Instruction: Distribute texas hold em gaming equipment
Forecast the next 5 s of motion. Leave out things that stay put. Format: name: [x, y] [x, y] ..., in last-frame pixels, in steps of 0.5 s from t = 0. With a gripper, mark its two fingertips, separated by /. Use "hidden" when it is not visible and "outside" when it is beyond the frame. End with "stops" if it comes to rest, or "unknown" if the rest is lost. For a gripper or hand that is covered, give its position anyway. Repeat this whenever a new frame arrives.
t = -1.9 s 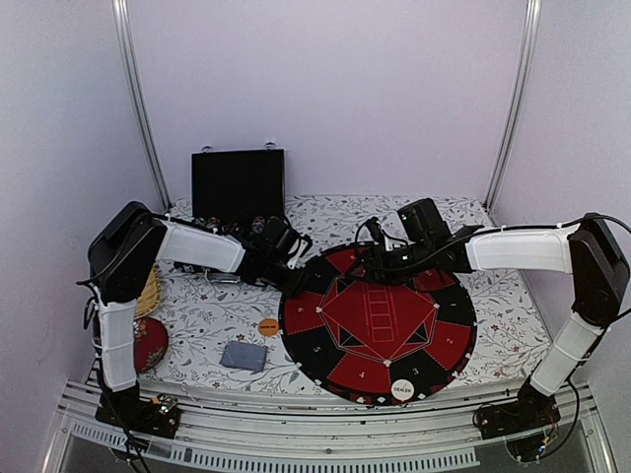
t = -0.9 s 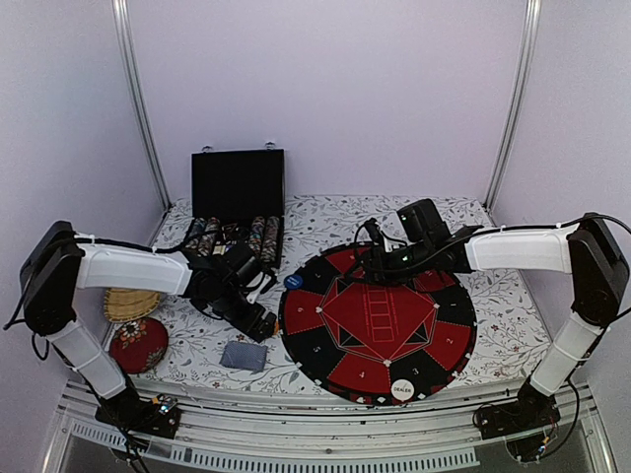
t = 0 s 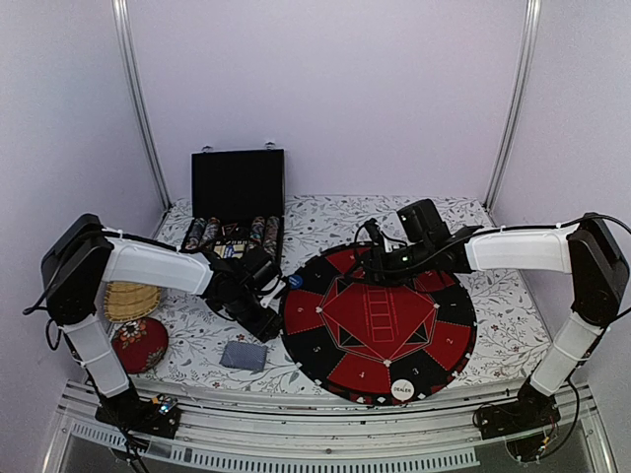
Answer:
robot's left gripper: [258, 322]/[278, 336] [263, 323]/[277, 333] [263, 312]/[277, 322] [292, 291]/[305, 304] [263, 284]/[284, 298] [231, 266]/[260, 277] [228, 268]/[257, 279] [223, 269]/[252, 280] stops
robot's right gripper: [345, 278]/[362, 280] [345, 278]/[362, 281] [345, 279]/[363, 282] [332, 280]/[345, 285] [307, 299]/[331, 294] [302, 339]/[324, 319] [314, 329]/[327, 317] [376, 271]/[390, 266] [397, 258]/[411, 254] [414, 259]/[428, 256] [409, 260]/[432, 256]

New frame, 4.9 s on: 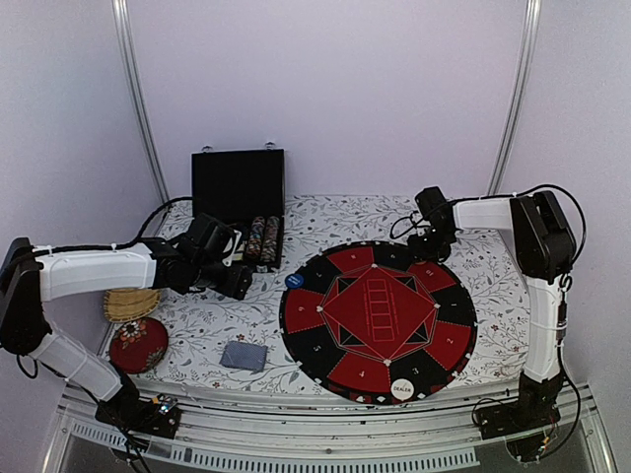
robot's left gripper: [221, 270]/[251, 281] [213, 260]/[245, 271] [174, 226]/[199, 223] [194, 231]/[209, 243] [192, 230]/[199, 243] [204, 243]/[209, 256] stops
robot's right gripper: [413, 259]/[428, 256] [409, 223]/[441, 220] [415, 215]/[442, 207] [408, 220]/[431, 210] [405, 227]/[427, 218] [403, 232]/[425, 223] [402, 235]/[424, 227] [402, 236]/[424, 228] [402, 240]/[424, 232] stops

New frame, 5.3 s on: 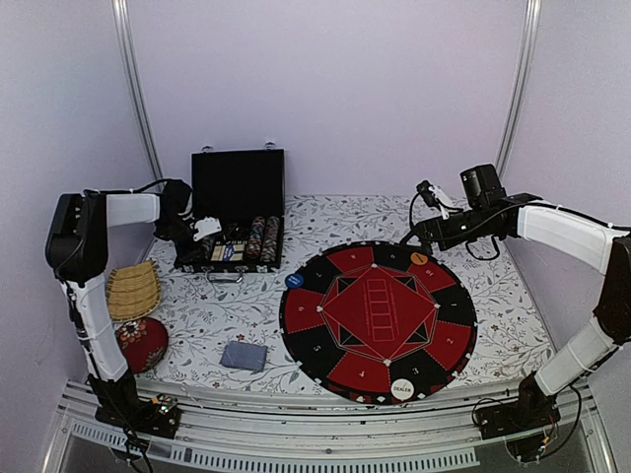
stack of poker chips: hidden hidden hidden hidden hidden [288, 233] [322, 300] [321, 312] [319, 312] [319, 311] hidden
robot's left gripper: [201, 246]/[205, 259] [200, 240]/[204, 254] [205, 250]/[208, 260] [206, 250]/[208, 257] [214, 152]/[221, 156] [289, 259]/[294, 256] [322, 305]/[326, 301] [321, 314]/[325, 309] stops
robot's right gripper: [402, 244]/[424, 237] [402, 245]/[423, 238] [402, 247]/[424, 239] [402, 247]/[424, 240] [404, 238]/[425, 232] [354, 266]/[375, 241] [328, 318]/[341, 286] [317, 323]/[326, 298] [320, 321]/[325, 308] [319, 324]/[326, 303] [318, 322]/[322, 300]

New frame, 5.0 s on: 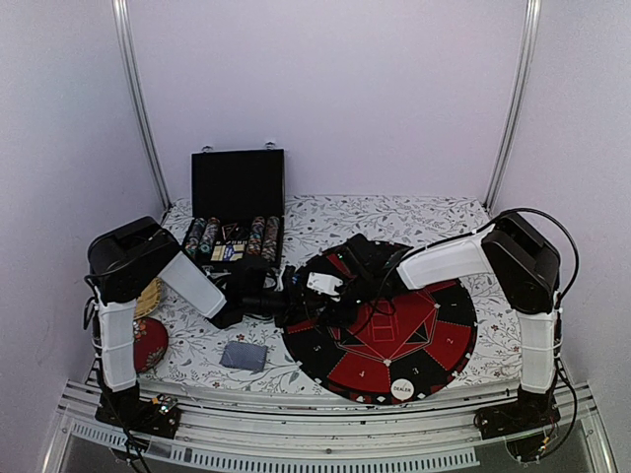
robot's left gripper: [321, 311]/[325, 306] [321, 311]/[324, 306] [318, 313]/[324, 306] [305, 313]/[315, 299] [281, 290]/[294, 277] [241, 254]/[260, 244] [234, 259]/[253, 251] [228, 261]/[248, 252] stops
robot's right gripper: [318, 322]/[322, 300] [316, 320]/[318, 303] [317, 320]/[319, 307] [321, 319]/[323, 307] [324, 319]/[326, 306] [327, 315]/[330, 302] [320, 305]/[324, 293] [304, 287]/[308, 276] [307, 277]/[312, 266] [307, 278]/[315, 258] [302, 280]/[314, 252]

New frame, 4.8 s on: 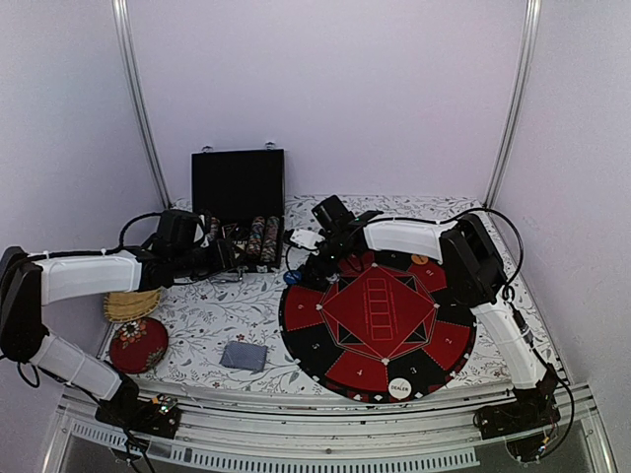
stack of poker chips: [324, 275] [321, 274] [318, 273] [317, 273] [312, 271] stops
robot's left gripper: [223, 261]/[244, 253] [223, 260]/[243, 252] [222, 260]/[243, 253] [221, 261]/[242, 254] [220, 262]/[241, 255] [210, 237]/[236, 234] [241, 238]/[253, 249] [251, 243]/[255, 258] [253, 247]/[255, 259] [254, 244]/[256, 260] [255, 242]/[257, 256]
robot's right gripper: [304, 280]/[316, 251] [309, 250]/[326, 224] [337, 284]/[343, 280] [332, 277]/[334, 276] [325, 269]/[327, 269] [344, 229]/[361, 219] [361, 252]/[375, 233] [361, 257]/[375, 238] [362, 261]/[376, 242] stops

